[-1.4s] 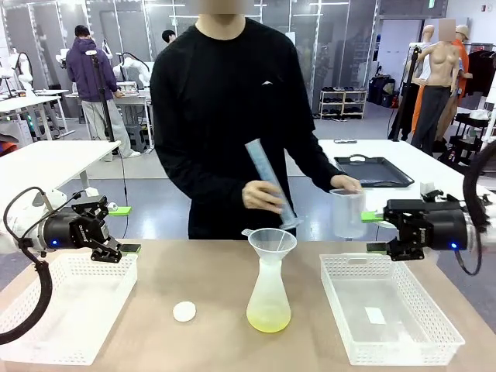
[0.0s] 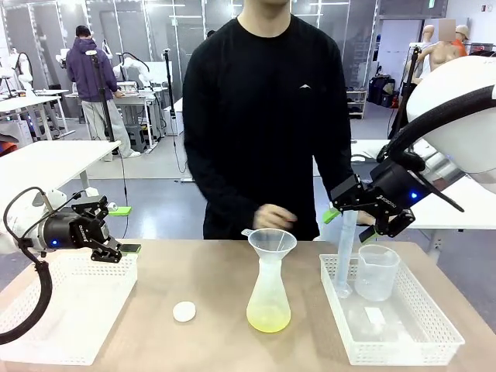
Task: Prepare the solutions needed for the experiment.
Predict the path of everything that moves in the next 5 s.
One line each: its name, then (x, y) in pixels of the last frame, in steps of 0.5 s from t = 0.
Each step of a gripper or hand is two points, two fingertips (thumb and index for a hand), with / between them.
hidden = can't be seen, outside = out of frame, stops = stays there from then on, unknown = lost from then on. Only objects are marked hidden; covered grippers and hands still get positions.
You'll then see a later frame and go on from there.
hand on the right: (360, 219)/(370, 224) (329, 222)/(337, 227) (298, 225)/(303, 229) (285, 229)/(290, 233) (289, 233)/(295, 238) (293, 236)/(300, 240) (295, 236)/(301, 240) stops
robot's right gripper: (359, 240)/(325, 220) (358, 240)/(325, 220) (328, 234)/(294, 216) (315, 229)/(280, 213) (315, 235)/(280, 220) (311, 247)/(276, 233) (299, 251)/(274, 238) (288, 250)/(278, 245) (284, 248)/(282, 247) (283, 246)/(282, 246) (283, 240)/(282, 240)

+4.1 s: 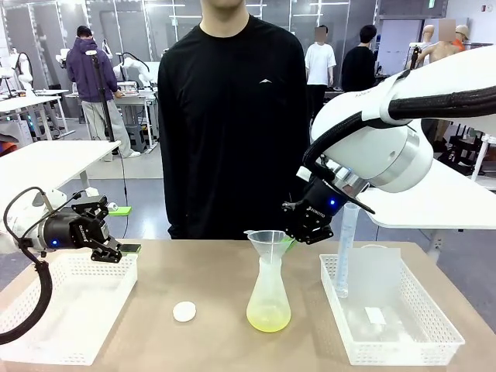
clear plastic funnel: (270, 249) (270, 247) (270, 237) (274, 224) (278, 211) (291, 205) (339, 226) (387, 246) (391, 268) (381, 282) (398, 317)
conical flask with yellow liquid: (269, 298) (269, 298) (269, 298) (269, 298) (269, 298) (269, 298) (269, 298) (269, 298) (264, 290) (253, 273) (251, 262)
hand on the right: (296, 236)/(301, 240) (297, 236)/(302, 240) (298, 238)/(304, 240) (298, 238)/(304, 240) (298, 238)/(304, 241) (296, 239)/(303, 243) (286, 239)/(301, 252) (276, 239)/(300, 261) (259, 248)/(283, 265) (250, 234)/(260, 254) (248, 223)/(250, 243)
robot's right gripper: (283, 248)/(282, 247) (283, 246)/(282, 245) (284, 237)/(282, 237) (283, 223)/(282, 222) (287, 212)/(286, 211) (300, 197)/(298, 197) (350, 204)/(348, 204) (412, 241)/(410, 241) (406, 272)/(405, 272) (400, 280)/(392, 277) (400, 285)/(372, 275)

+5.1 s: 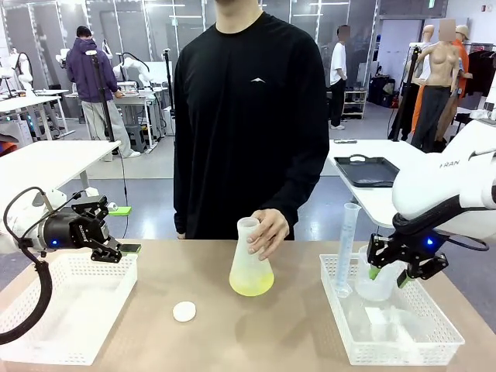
conical flask with yellow liquid: (251, 260) (249, 252) (251, 238) (253, 225) (250, 224) (250, 229) (255, 237) (247, 254) (241, 269) (234, 285) (229, 297)
white screw cap: (184, 312) (184, 312) (215, 253) (246, 194) (248, 188) (247, 194) (252, 203) (243, 219) (238, 235) (232, 250) (228, 262)
hand on the left: (184, 239)/(181, 244) (181, 226)/(175, 229) (212, 204)/(211, 209) (243, 182)/(247, 189) (247, 178)/(251, 189) (252, 169)/(249, 183) (247, 191)/(242, 201) (247, 213)/(241, 231) (229, 215)/(223, 229) (210, 218)/(205, 227) (192, 223)/(187, 229)
hand on the right: (247, 221)/(249, 240) (246, 214)/(247, 234) (251, 202)/(250, 222) (256, 189)/(254, 209) (253, 188)/(248, 206) (254, 191)/(250, 210) (257, 198)/(260, 218) (251, 212)/(270, 235) (267, 221)/(281, 236) (282, 230)/(292, 238) (292, 235)/(297, 238)
robot's right gripper: (401, 286)/(369, 275) (400, 287)/(367, 275) (401, 286)/(368, 274) (397, 282)/(365, 270) (347, 238)/(322, 223) (320, 232)/(310, 208) (325, 255)/(320, 225) stops

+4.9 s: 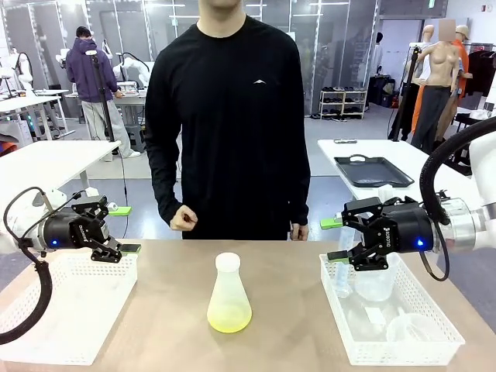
translucent graduated cylinder: (346, 250) (346, 250) (346, 250) (346, 250) (346, 250) (345, 249) (339, 242) (333, 217) (326, 188) (335, 149) (346, 140)
clear plastic beaker: (377, 273) (377, 273) (377, 273) (377, 273) (377, 273) (375, 272) (368, 265) (359, 236) (350, 202) (353, 162) (362, 150)
clear plastic funnel: (408, 329) (408, 329) (408, 329) (408, 329) (408, 329) (406, 326) (395, 315) (384, 278) (372, 234) (376, 180) (378, 167)
white perforated basket: (386, 308) (386, 308) (386, 308) (386, 308) (386, 308) (384, 307) (375, 297) (366, 262) (357, 220) (360, 173) (364, 162)
hand on the left: (195, 219)/(191, 226) (177, 239)/(173, 245) outside outside outside (339, 277)/(342, 292) (366, 308)/(375, 328) (363, 276)/(367, 290) (351, 229)/(348, 235) (376, 177)/(376, 184) (379, 164)/(378, 171)
hand on the right: (295, 237)/(301, 239) (280, 229)/(284, 234) (284, 223)/(286, 228) (297, 219)/(302, 223) (313, 216)/(320, 219) (329, 217)/(338, 219) (345, 236)/(353, 235) (342, 216)/(349, 215) (334, 187)/(341, 186) (336, 151)/(342, 153) (347, 141)/(353, 144)
robot's left gripper: (131, 214)/(140, 247) (131, 214)/(140, 247) (131, 214)/(140, 247) (149, 220)/(159, 241) (160, 232)/(171, 239) (161, 230)/(171, 236) (184, 226)/(194, 213) (182, 226)/(191, 214) (198, 200)/(213, 185) (208, 204)/(223, 189) (206, 217)/(219, 202)

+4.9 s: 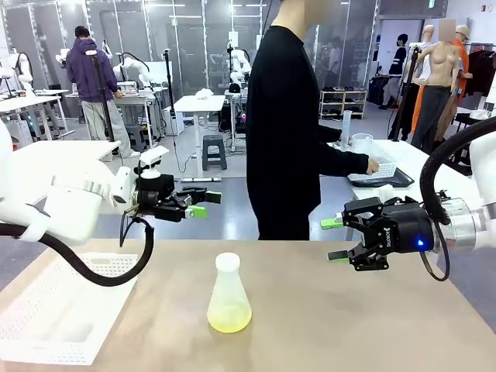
translucent graduated cylinder: (345, 139) (351, 143) (355, 146) (355, 146) (355, 146) (357, 146) (359, 146) stops
clear plastic beaker: (361, 149) (366, 156) (370, 160) (370, 160) (370, 160) (372, 159) (374, 158) stops
clear plastic funnel: (377, 167) (381, 171) (384, 173) stops
white perforated basket: (363, 161) (369, 165) (372, 167) stops
hand on the left: (378, 164)/(377, 170) (381, 168)/(378, 175) (383, 170)/(378, 177) (385, 169)/(381, 176) (388, 166)/(386, 173) (389, 166)/(389, 175) (388, 167)/(390, 177) stops
hand on the right: (346, 139)/(351, 143) (354, 147)/(359, 150) outside outside outside outside outside (364, 150)/(369, 153) stops
robot's left gripper: (207, 213)/(221, 197) (200, 234)/(214, 216) (195, 258)/(212, 236) (207, 267)/(223, 245) (209, 276)/(226, 255) (209, 276)/(226, 255) (216, 285)/(233, 263) (232, 294)/(249, 270) (244, 285)/(253, 270) (249, 278)/(251, 275) (248, 277)/(252, 270)

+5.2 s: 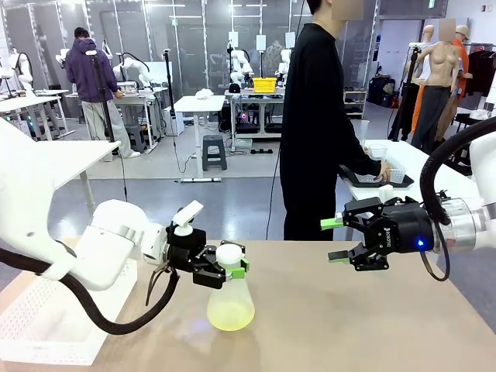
conical flask with yellow liquid: (231, 292) (212, 271) (142, 251) (73, 231) (59, 242) (60, 261) (67, 272) (76, 276) (78, 278) stops
white screw cap: (229, 253) (212, 229) (135, 210) (58, 191) (43, 204) (45, 225) (53, 238) (63, 244) (67, 246) stops
robot's left gripper: (251, 274)/(255, 267) (235, 253)/(240, 245) (170, 229)/(176, 221) (86, 202)/(91, 196) (60, 212)/(64, 206) (68, 236)/(71, 230) (80, 256)/(84, 249) (87, 256)/(90, 250) (92, 260)/(95, 254) (88, 266)/(94, 254) (79, 275)/(92, 253)

